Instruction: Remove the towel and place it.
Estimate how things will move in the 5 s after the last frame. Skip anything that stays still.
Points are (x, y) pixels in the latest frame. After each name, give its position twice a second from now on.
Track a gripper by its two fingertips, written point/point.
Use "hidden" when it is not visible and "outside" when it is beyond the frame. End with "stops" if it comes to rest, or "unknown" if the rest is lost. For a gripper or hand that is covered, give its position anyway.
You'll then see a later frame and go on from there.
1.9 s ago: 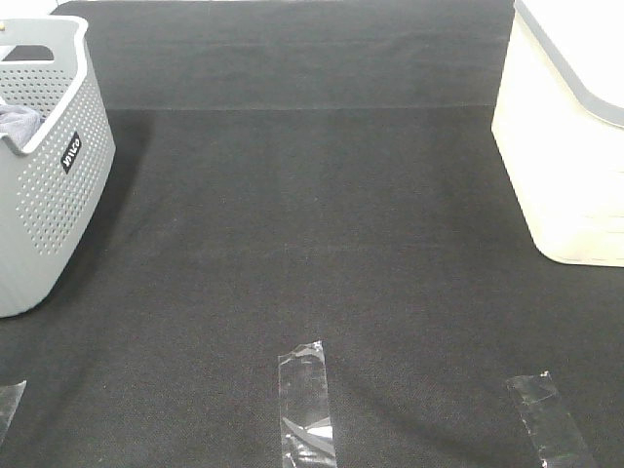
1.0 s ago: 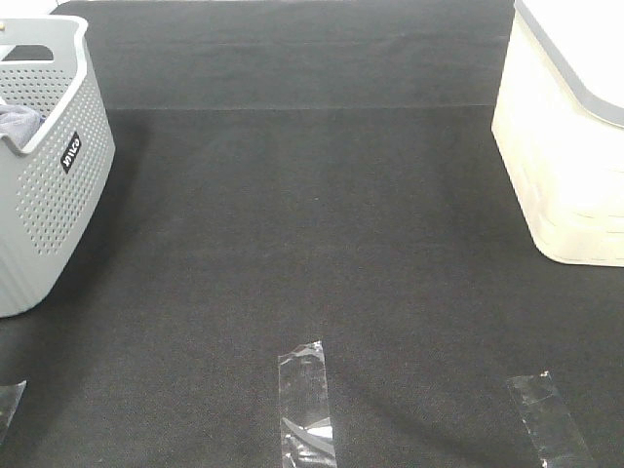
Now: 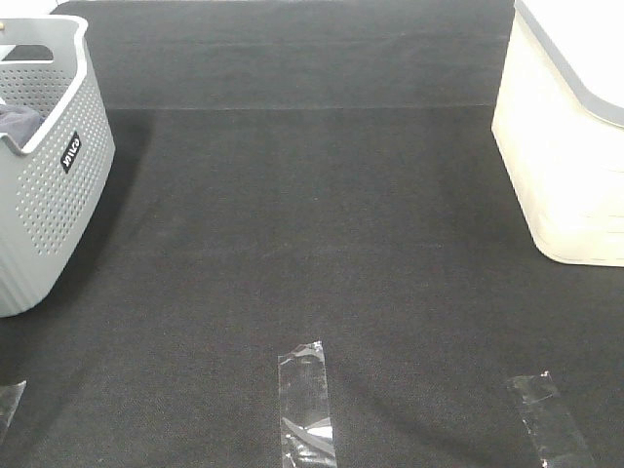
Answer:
gray-purple towel: (18, 125) (18, 125) (17, 125) (17, 125) (16, 125) (16, 124) (17, 123) (17, 123) (16, 118) (14, 105) (18, 81)

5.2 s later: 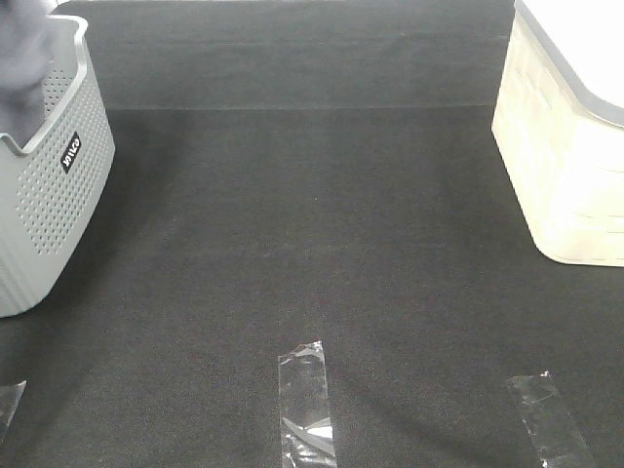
gray-purple towel: (19, 70) (96, 63) (143, 70) (161, 82) (175, 80) (175, 79) (183, 86) (193, 98) (189, 95) (224, 64) (289, 71)
right gripper: outside outside (539, 170)/(573, 150) (468, 118)/(505, 92) (391, 104)/(434, 70) (303, 124)/(346, 91) (283, 135)/(308, 116) (311, 127)/(315, 122) (376, 121)/(376, 113) outside outside

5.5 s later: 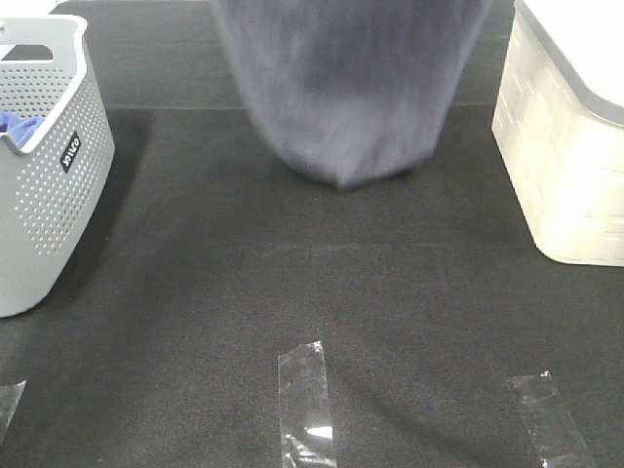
gray-purple towel: (349, 78) (319, 105) (335, 79) (327, 62) (321, 80) (307, 86) (300, 148) (295, 259) (292, 331) (289, 339) (285, 336)
left gripper: outside outside outside outside outside (115, 29)/(123, 29) (90, 132)/(97, 132) (42, 324)/(50, 324) (14, 440)/(21, 439) outside outside
right gripper: outside outside outside outside outside outside outside outside (547, 436)/(556, 437) (569, 464)/(577, 466) outside

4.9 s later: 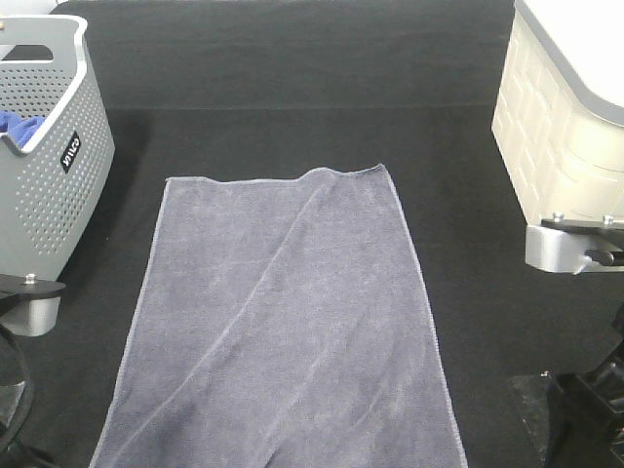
gray-purple towel: (285, 336) (285, 336) (285, 336) (285, 336) (285, 336) (285, 336) (285, 336) (288, 335) (296, 330) stops
left gripper: outside (2, 414)/(70, 409) (107, 194)/(179, 199) (140, 126)/(198, 131) (156, 136)/(206, 135) (167, 137)/(215, 137) (166, 138)/(214, 138) (166, 139)/(213, 139) (169, 137)/(215, 137) (170, 166)/(215, 163) (161, 186)/(206, 187)
right gripper: outside (521, 408)/(589, 409) (460, 196)/(520, 185) (411, 115)/(459, 107) (376, 148)/(414, 139) (369, 177)/(401, 171) (376, 185)/(391, 181) (390, 178)/(395, 177) (418, 156)/(423, 155) stops

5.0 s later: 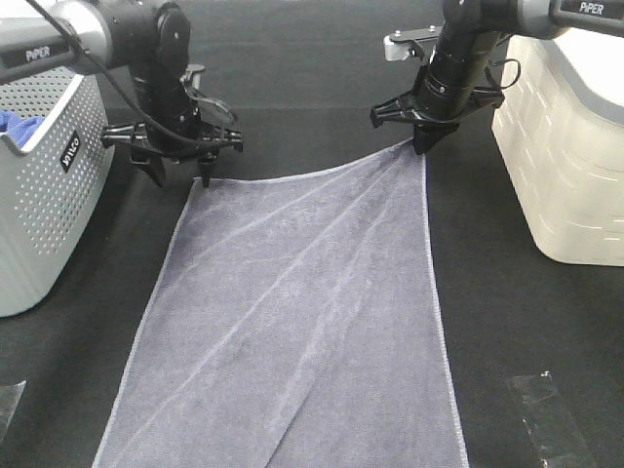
gray-purple towel: (296, 330) (296, 330) (296, 330) (296, 330) (296, 329) (296, 328) (295, 323) (295, 304) (290, 295) (289, 299) (289, 302)
left gripper: (161, 186)/(206, 187) (177, 193)/(195, 194) (186, 178)/(191, 178) (178, 174)/(199, 174) (173, 173)/(206, 173) (195, 195)/(204, 195) (196, 177)/(202, 177) (202, 110)/(207, 109) (220, 85)/(225, 84) (222, 87)/(227, 86) (225, 95)/(230, 94)
right gripper: (418, 154)/(423, 153) (418, 154)/(423, 153) (418, 154)/(423, 153) (418, 154)/(423, 153) (418, 154)/(423, 153) (418, 154)/(423, 153) (417, 149)/(422, 148) (409, 96)/(414, 96) (398, 95)/(403, 96) (397, 90)/(402, 91) (395, 96)/(400, 97)

